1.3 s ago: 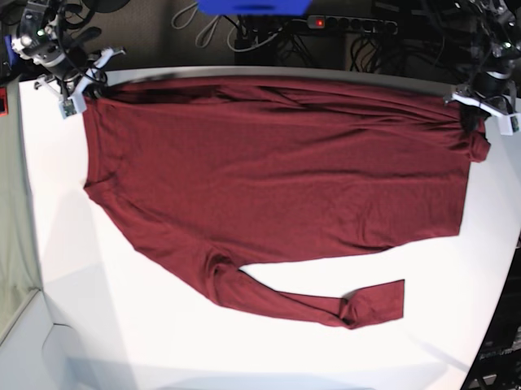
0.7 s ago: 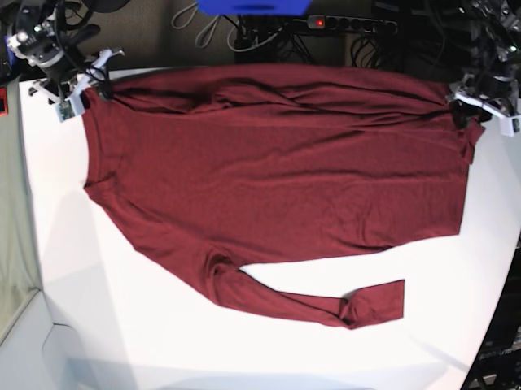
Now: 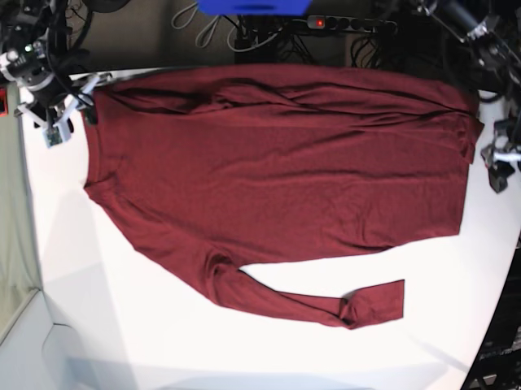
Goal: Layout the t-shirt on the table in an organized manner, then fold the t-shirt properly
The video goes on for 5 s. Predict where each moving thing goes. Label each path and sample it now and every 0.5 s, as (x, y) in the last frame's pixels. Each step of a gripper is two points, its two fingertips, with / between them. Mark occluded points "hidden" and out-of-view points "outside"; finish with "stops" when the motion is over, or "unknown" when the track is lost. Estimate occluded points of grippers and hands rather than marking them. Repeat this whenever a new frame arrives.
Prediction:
dark red long-sleeved t-shirt: (274, 175) (274, 175) (274, 175) (274, 175) (270, 173) (266, 172) (263, 171) (263, 171) (264, 171) (268, 173) (275, 177)
robot's left gripper: (519, 177)/(496, 193) (491, 230)/(467, 245) (463, 229)/(441, 245) (441, 236)/(439, 238) (435, 250)/(433, 251) (363, 187)/(361, 186) (368, 171)/(346, 160) (356, 172)/(333, 162) (364, 184)/(363, 184) (418, 255)/(417, 254) (452, 284)/(451, 284)
robot's right gripper: (96, 125)/(76, 131) (94, 130)/(74, 137) (88, 133)/(67, 140) (88, 133)/(67, 140) (89, 133)/(68, 140) (89, 133)/(69, 140) (89, 133)/(69, 140) (89, 134)/(69, 141) (89, 139)/(68, 146) (98, 150)/(77, 157) (97, 148)/(76, 156)

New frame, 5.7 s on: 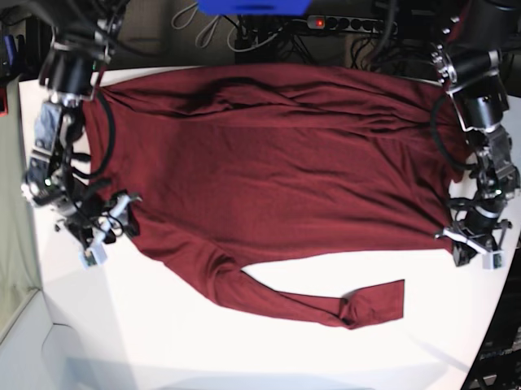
dark red long-sleeved t-shirt: (275, 175) (274, 175) (274, 175) (274, 175) (273, 175) (272, 169) (272, 160) (271, 153) stops
robot's left gripper: (459, 267)/(458, 267) (454, 260)/(453, 260) (454, 259)/(453, 259) (452, 258)/(451, 258) (459, 267)/(459, 267) (462, 255)/(461, 255) (478, 232)/(478, 232) (473, 206)/(472, 206) (462, 183)/(461, 183) (462, 169)/(452, 172) (463, 164)/(445, 169)
robot's right gripper: (136, 233)/(116, 240) (168, 268)/(145, 273) (170, 264)/(148, 265) (165, 258)/(157, 259) (155, 271)/(154, 272) (126, 262)/(125, 263) (130, 213)/(128, 214) (134, 183)/(133, 184) (134, 178)/(133, 179) (134, 167)/(127, 170) (115, 184)/(96, 190)

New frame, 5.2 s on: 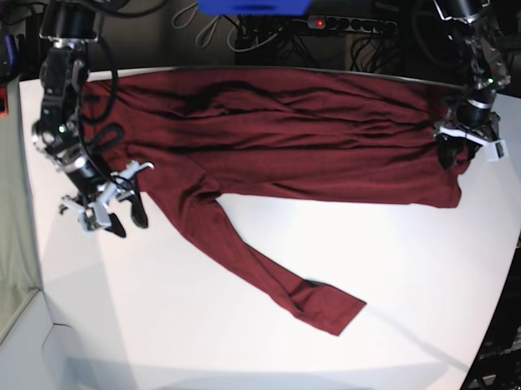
robot's left gripper: (462, 163)/(444, 169) (462, 163)/(444, 168) (462, 163)/(444, 168) (461, 163)/(444, 168) (461, 163)/(443, 168) (461, 163)/(443, 168) (461, 163)/(443, 168) (491, 222)/(475, 229) (323, 305)/(302, 305) (276, 287)/(254, 286) (298, 274)/(276, 275)
robot's right gripper: (145, 225)/(126, 233) (207, 261)/(190, 269) (213, 252)/(197, 257) (214, 251)/(214, 251) (250, 233)/(249, 234) (285, 155)/(284, 156) (273, 133)/(258, 154) (240, 147)/(222, 164) (177, 170)/(156, 183) (161, 173)/(140, 185) (162, 174)/(140, 186)

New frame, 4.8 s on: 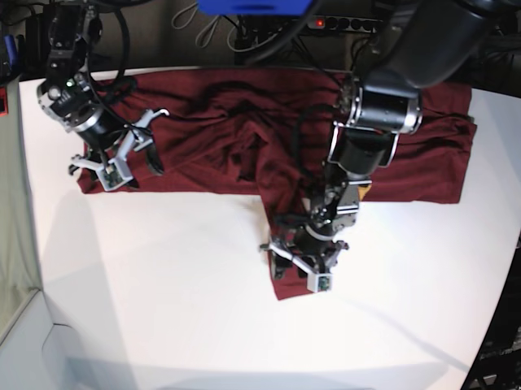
robot's left gripper: (298, 277)/(276, 278) (295, 272)/(272, 272) (298, 263)/(296, 263) (335, 272)/(334, 273) (408, 244)/(407, 245) (449, 181)/(448, 182) (456, 157)/(449, 169) (479, 161)/(470, 180) (492, 138)/(481, 155) (486, 97)/(474, 114) (487, 88)/(475, 105)
robot's right gripper: (162, 174)/(140, 187) (162, 174)/(140, 186) (161, 173)/(140, 186) (162, 172)/(141, 185) (162, 173)/(140, 185) (163, 173)/(141, 185) (171, 171)/(150, 184) (167, 171)/(146, 184) (142, 153)/(111, 168) (144, 146)/(112, 161) (134, 130)/(103, 143)

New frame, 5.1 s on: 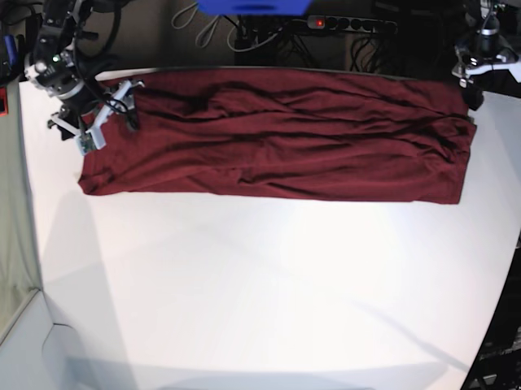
robot's left gripper: (487, 93)/(475, 110) (479, 99)/(467, 115) (475, 100)/(466, 113) (472, 102)/(467, 109) (475, 124)/(471, 130) (497, 125)/(492, 134) (511, 137)/(499, 160) (488, 154)/(468, 173) (462, 158)/(438, 170) (441, 161)/(429, 165) (435, 169)/(432, 170)

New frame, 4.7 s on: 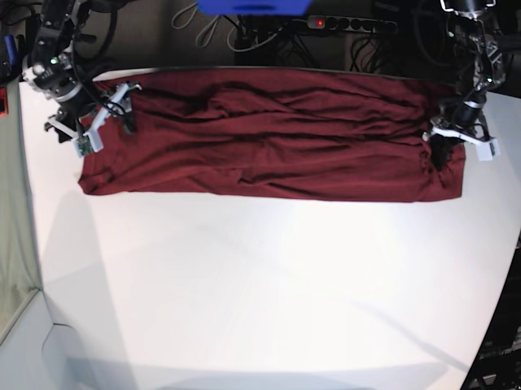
dark red long-sleeved t-shirt: (272, 135) (261, 135) (250, 135) (229, 135) (219, 135) (212, 135) stops
robot's left gripper: (437, 159)/(435, 161) (423, 188)/(420, 189) (384, 180)/(380, 179) (314, 192)/(308, 192) (268, 171)/(263, 169) (238, 174)/(234, 172) (216, 164)/(207, 158) (221, 173)/(198, 157) (313, 195)/(292, 188) (304, 157)/(304, 157) (205, 92)/(205, 91)
robot's right gripper: (134, 134)/(103, 146) (134, 134)/(103, 146) (134, 134)/(103, 146) (133, 137)/(102, 150) (133, 137)/(101, 150) (133, 137)/(101, 149) (133, 137)/(101, 149) (133, 137)/(101, 149) (133, 137)/(102, 149) (133, 140)/(102, 152) (114, 147)/(82, 157)

